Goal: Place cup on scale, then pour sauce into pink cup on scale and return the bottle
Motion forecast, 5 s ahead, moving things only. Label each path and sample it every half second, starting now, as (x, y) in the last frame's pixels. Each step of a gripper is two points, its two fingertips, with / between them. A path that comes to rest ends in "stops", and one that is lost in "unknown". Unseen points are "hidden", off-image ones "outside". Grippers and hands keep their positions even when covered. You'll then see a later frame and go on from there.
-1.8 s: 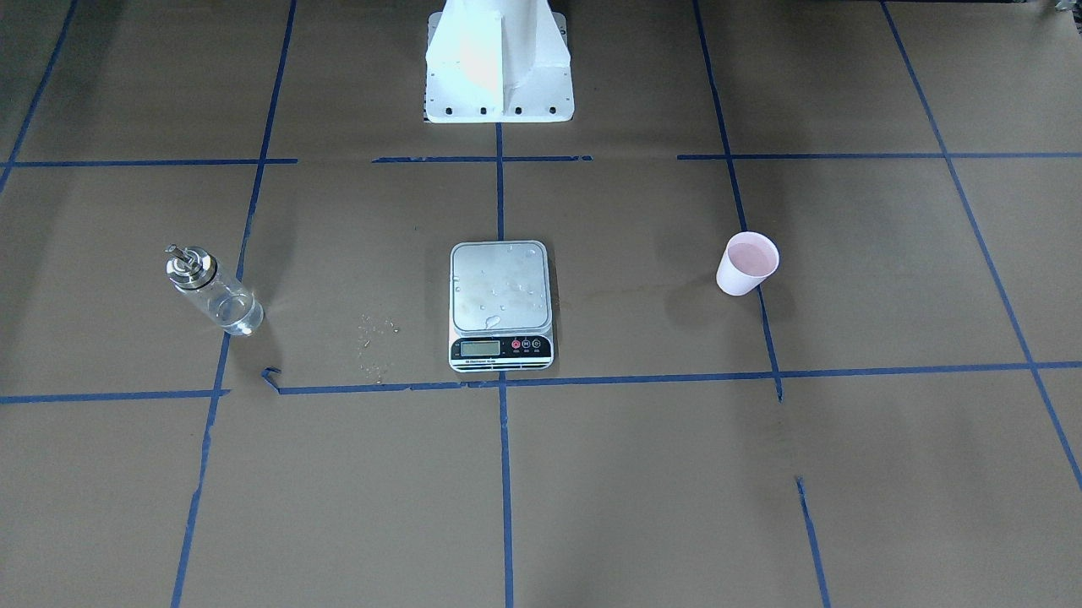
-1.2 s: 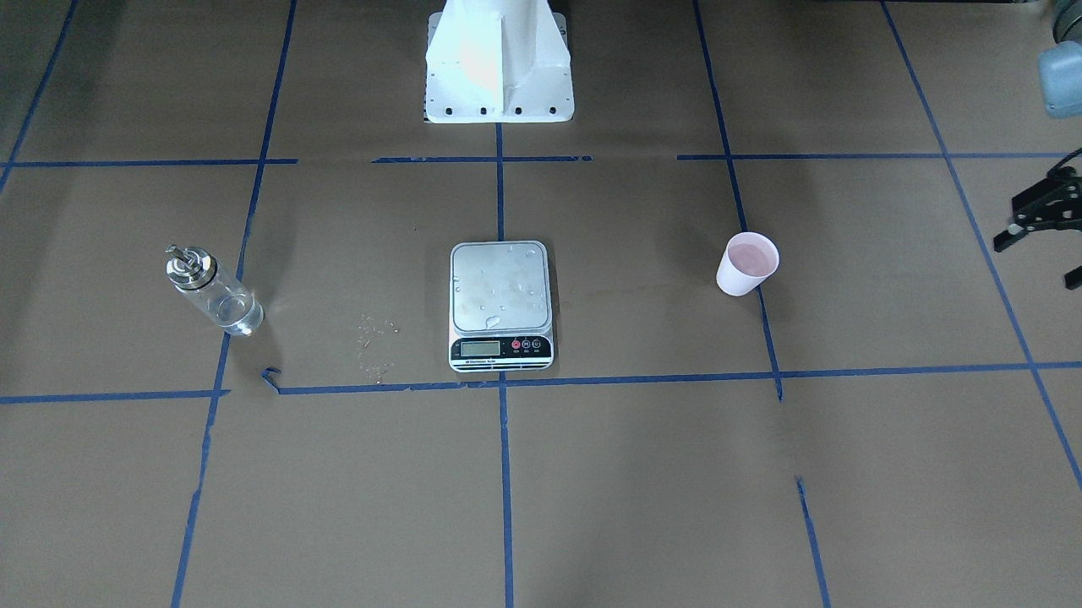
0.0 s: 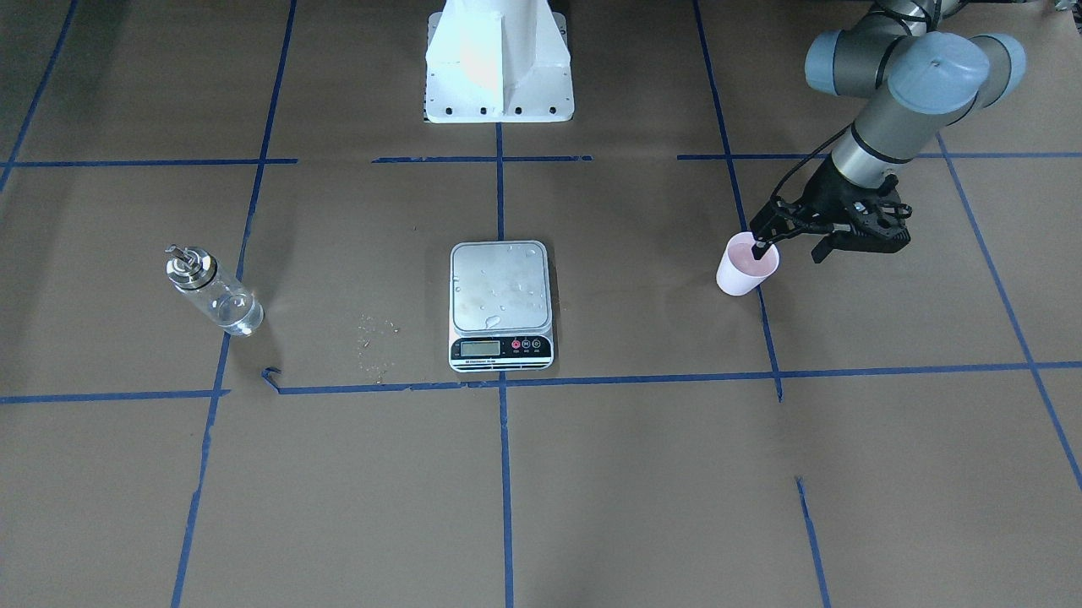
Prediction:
pink cup: (746, 263) (746, 263) (745, 263) (729, 256) (673, 257) (599, 263) (525, 268) (499, 270) stops
robot's left gripper: (814, 260)/(758, 256) (802, 259)/(750, 257) (783, 263)/(756, 262) (760, 256)/(758, 256) (684, 248)/(681, 248) (554, 247)/(552, 247) (529, 265)/(528, 265) (540, 259)/(514, 262) (597, 262)/(532, 259) (787, 322)/(709, 310) (982, 345)/(890, 322)
robot's right gripper: outside outside outside outside outside outside outside outside outside (167, 198)/(88, 203) (287, 196)/(217, 193)

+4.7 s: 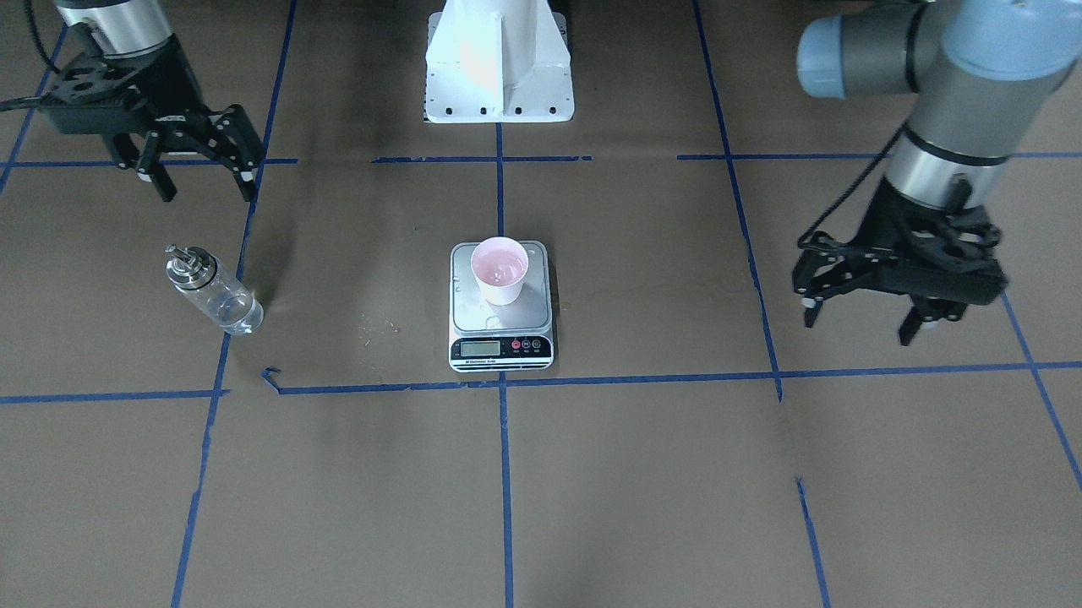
clear glass bottle with metal spout: (216, 292) (216, 292) (216, 292) (216, 292) (216, 292) (225, 291) (234, 291) (296, 280) (335, 273) (349, 268) (362, 263)
robot's left gripper: (884, 338)/(799, 321) (999, 345)/(905, 322) (1003, 346)/(910, 323) (1002, 350)/(909, 326) (1000, 357)/(908, 334) (999, 361)/(907, 338) (998, 360)/(906, 337) (1001, 358)/(909, 334) (1005, 356)/(912, 333) stops
robot's right gripper: (244, 197)/(170, 198) (285, 199)/(217, 195) (256, 235)/(191, 226) (256, 277)/(193, 271) (262, 300)/(198, 296) (250, 311)/(185, 305) (258, 317)/(209, 315) (335, 300)/(283, 305) (349, 306)/(302, 308) (353, 297)/(320, 288) (364, 291)/(345, 277)

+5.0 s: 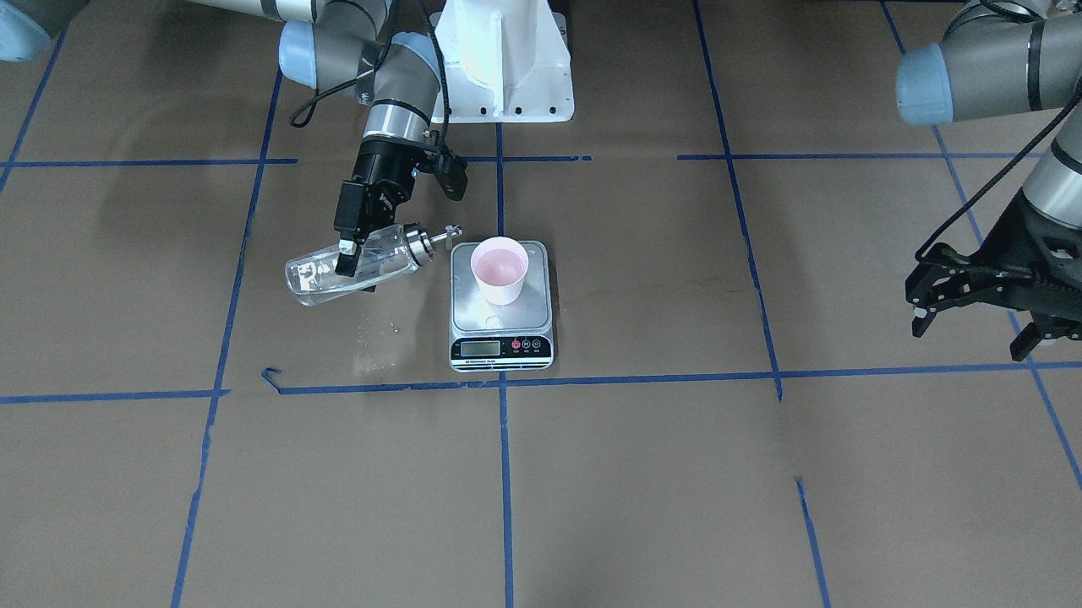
clear glass bottle with metal spout: (362, 263) (363, 261) (365, 259) (367, 257) (364, 257) (360, 262) (350, 263) (338, 263) (317, 265) (268, 273) (219, 280)
robot's right gripper: (363, 291)/(344, 277) (365, 290)/(360, 274) (358, 288)/(365, 271) (354, 285)/(367, 268) (354, 284)/(366, 266) (353, 291)/(348, 271) (372, 289)/(353, 273) (402, 285)/(362, 277) (325, 299)/(270, 294) (263, 297)/(211, 293) (235, 306)/(187, 304)

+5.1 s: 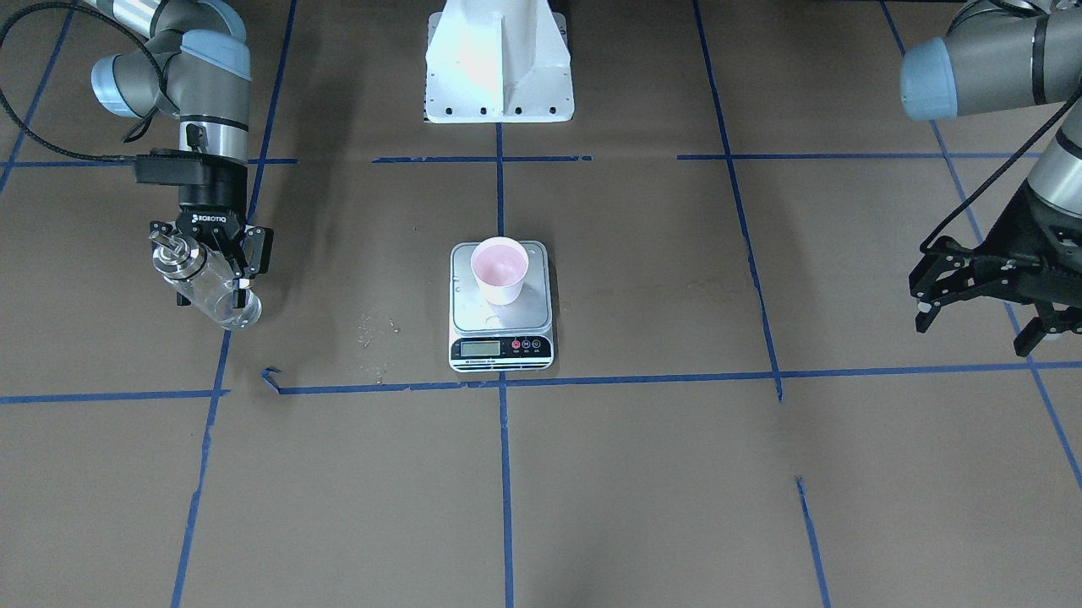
robot's left gripper: (1013, 350)/(922, 327) (1013, 350)/(921, 327) (1010, 351)/(919, 328) (1010, 351)/(918, 328) (1010, 351)/(918, 328) (1011, 349)/(919, 326) (1012, 346)/(920, 322) (1035, 337)/(947, 317) outside outside outside
robot's right gripper: (235, 309)/(186, 306) (229, 320)/(181, 316) (228, 321)/(181, 317) (242, 313)/(175, 309) (252, 273)/(184, 272) (254, 222)/(187, 224) (216, 142)/(146, 146) (71, 145)/outside outside outside outside

